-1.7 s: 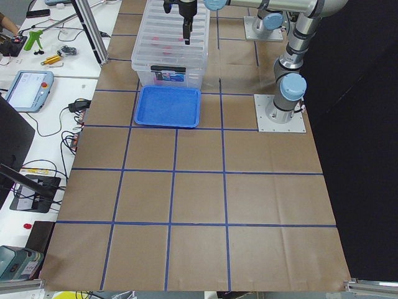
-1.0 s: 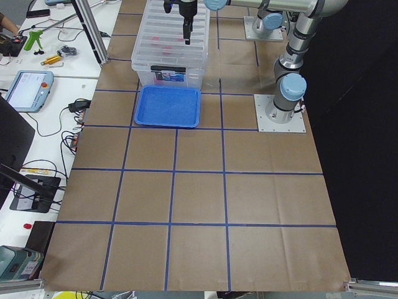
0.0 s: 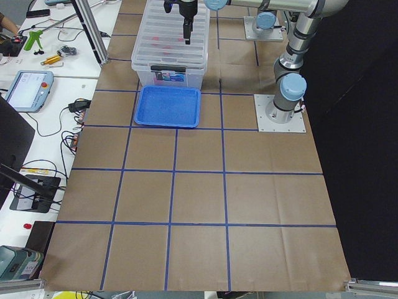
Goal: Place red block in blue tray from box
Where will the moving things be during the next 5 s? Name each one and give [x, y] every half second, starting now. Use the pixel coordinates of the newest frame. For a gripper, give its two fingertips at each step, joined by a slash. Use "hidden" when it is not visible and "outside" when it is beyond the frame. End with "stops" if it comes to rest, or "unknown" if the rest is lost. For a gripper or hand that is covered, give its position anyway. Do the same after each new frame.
clear ribbed box lid: [173, 30] [173, 29] [173, 27] [175, 19] [176, 15] stops
black two-finger gripper: [188, 44]/[188, 37] [187, 45]/[188, 37] [186, 46]/[189, 38] [182, 50]/[193, 38] [172, 47]/[188, 41] [166, 50]/[184, 48] [164, 58]/[182, 58] [164, 68]/[181, 68] [164, 72]/[179, 73] [166, 67]/[177, 68] [167, 63]/[175, 63]

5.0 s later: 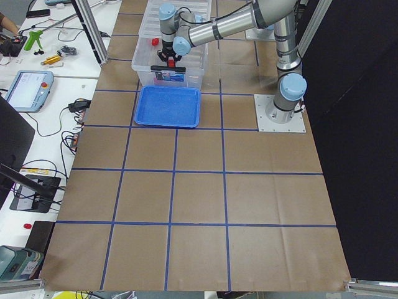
red block: [171, 63] [171, 66] [172, 73] [171, 89] [171, 102] [173, 106] stops
clear ribbed box lid: [176, 14] [176, 14] [176, 14] [176, 14] [176, 14] [176, 14] [175, 16] [175, 19] [174, 23] [174, 25] [173, 28]
black two-finger gripper: [167, 62]/[175, 63] [167, 65]/[176, 65] [167, 72]/[176, 72] [167, 89]/[175, 89] [168, 102]/[175, 102] [169, 106]/[177, 106] [164, 105]/[180, 104] [166, 89]/[184, 87] [169, 72]/[188, 67] [174, 63]/[187, 56] [179, 54]/[186, 44]

